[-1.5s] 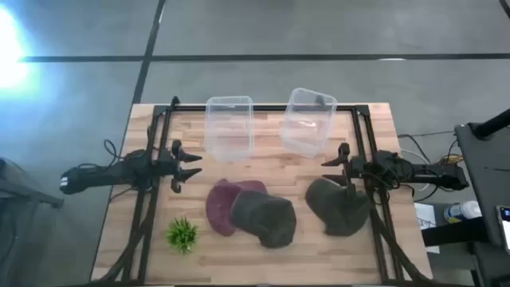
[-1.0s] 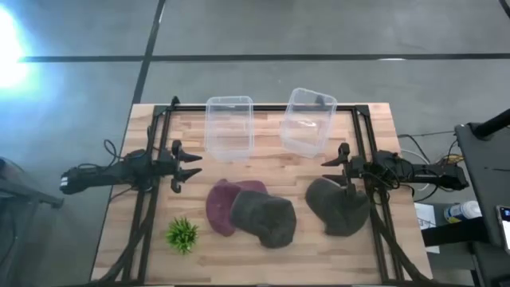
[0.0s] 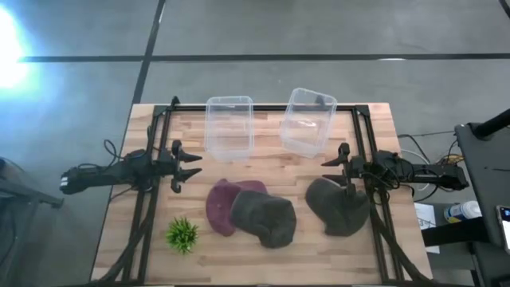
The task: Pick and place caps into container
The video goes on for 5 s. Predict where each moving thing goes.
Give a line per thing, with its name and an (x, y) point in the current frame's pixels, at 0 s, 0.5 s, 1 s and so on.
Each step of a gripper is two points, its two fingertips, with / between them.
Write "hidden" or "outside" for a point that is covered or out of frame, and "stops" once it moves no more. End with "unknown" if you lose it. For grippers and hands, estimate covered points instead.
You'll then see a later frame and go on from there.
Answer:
black cap: (338, 207) (338, 207) (338, 207) (338, 207) (338, 207) (338, 207) (338, 208) (338, 205) (334, 207) (331, 208) (326, 204)
robot's left gripper: (203, 160)/(203, 170) (203, 160)/(203, 170) (203, 160)/(203, 170) (203, 160)/(203, 170) (193, 147)/(186, 147) (204, 144)/(202, 144) (252, 159)/(252, 165) (289, 178)/(291, 183) (302, 186)/(306, 190) (301, 188)/(306, 192) (305, 188)/(309, 192)
robot's right gripper: (322, 175)/(321, 166) (323, 172)/(321, 165) (320, 179)/(319, 180) (319, 181)/(323, 182) (331, 195)/(338, 196) (330, 202)/(337, 203) (325, 205)/(332, 206) (327, 203)/(333, 203) (322, 207)/(328, 207) (320, 208)/(325, 207) (315, 204)/(320, 203)

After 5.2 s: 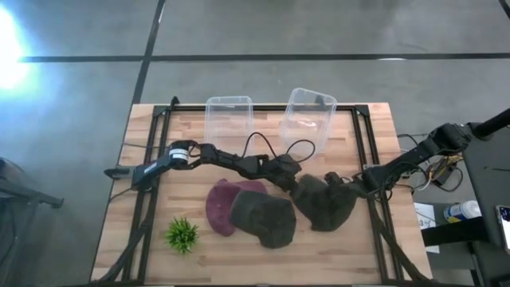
black cap: (324, 203) (314, 175) (305, 150) (303, 136) (301, 122) stops
robot's left gripper: (305, 191)/(309, 195) (305, 184)/(305, 184) (287, 128)/(287, 128) (290, 112)/(290, 113) (297, 120)/(297, 120) (285, 109)/(291, 114) (267, 155)/(270, 164) (226, 190)/(233, 196) (234, 204)/(240, 207) (247, 206)/(251, 208) (253, 201)/(253, 201)
robot's right gripper: (312, 202)/(317, 201) (309, 204)/(313, 202) (324, 177)/(326, 172) (329, 167)/(333, 164) (324, 172)/(329, 170) (323, 174)/(328, 171) (317, 196)/(321, 195) (297, 223)/(300, 222) (286, 232)/(290, 231) (283, 229)/(287, 229) (285, 222)/(288, 220)

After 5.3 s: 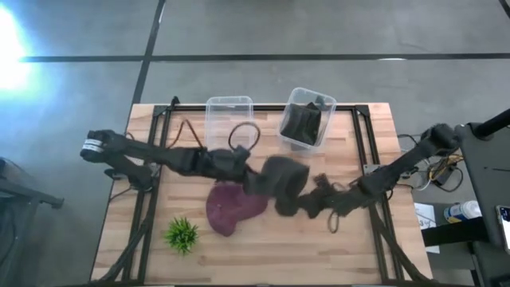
dark grey cap: (280, 183) (297, 95) (308, 112) (308, 120) stops
maroon cap: (235, 205) (235, 205) (235, 205) (235, 205) (235, 205) (235, 205) (235, 205) (235, 205) (233, 206) (237, 206) (230, 174)
robot's left gripper: (266, 176)/(266, 176) (279, 102)/(279, 102) (297, 106)/(297, 106) (299, 120)/(300, 120) (297, 127)/(300, 129) (283, 128)/(287, 136) (234, 178)/(237, 187) (226, 199)/(230, 205) (227, 201)/(232, 207) (235, 199)/(240, 205) (225, 173)/(229, 179)
robot's right gripper: (292, 202)/(295, 200) (323, 170)/(324, 167) (323, 173)/(324, 170) (323, 174)/(324, 171) (321, 175)/(323, 173) (315, 193)/(318, 190) (285, 196)/(289, 196) (265, 195)/(268, 194) (260, 197)/(264, 196) (254, 196)/(256, 194) (249, 181)/(249, 181)

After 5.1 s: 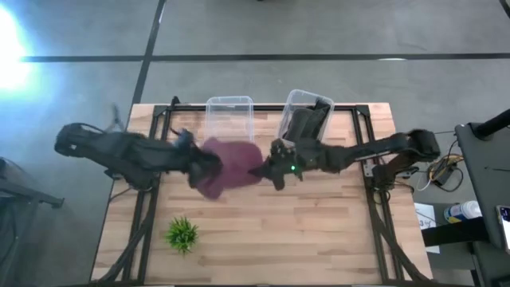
maroon cap: (228, 167) (230, 154) (232, 141) (234, 131) stops
robot's left gripper: (219, 159)/(223, 166) (199, 124)/(203, 133) (200, 127)/(204, 137) (202, 134)/(207, 143) (225, 154)/(226, 164) (219, 147)/(220, 155) (204, 154)/(204, 161) (199, 158)/(198, 165) (202, 160)/(203, 167) (200, 153)/(202, 159) (200, 154)/(201, 163)
robot's right gripper: (250, 172)/(250, 172) (249, 123)/(249, 123) (233, 130)/(235, 129) (245, 131)/(254, 126) (275, 159)/(278, 150) (317, 161)/(316, 152) (314, 169)/(312, 161) (320, 165)/(316, 156) (317, 162)/(315, 153) stops

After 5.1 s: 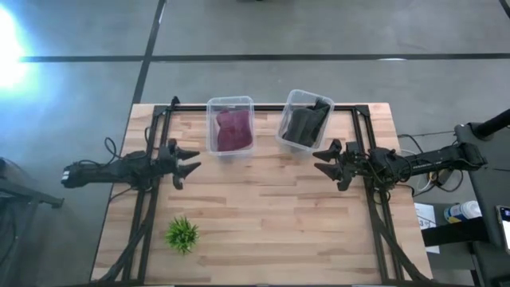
robot's left gripper: (200, 155)/(201, 163) (202, 168)/(201, 178) stops
robot's right gripper: (315, 164)/(313, 155) (314, 164)/(313, 155) (314, 164)/(313, 155) (317, 162)/(315, 153) (329, 175)/(325, 163) (324, 179)/(322, 167) stops

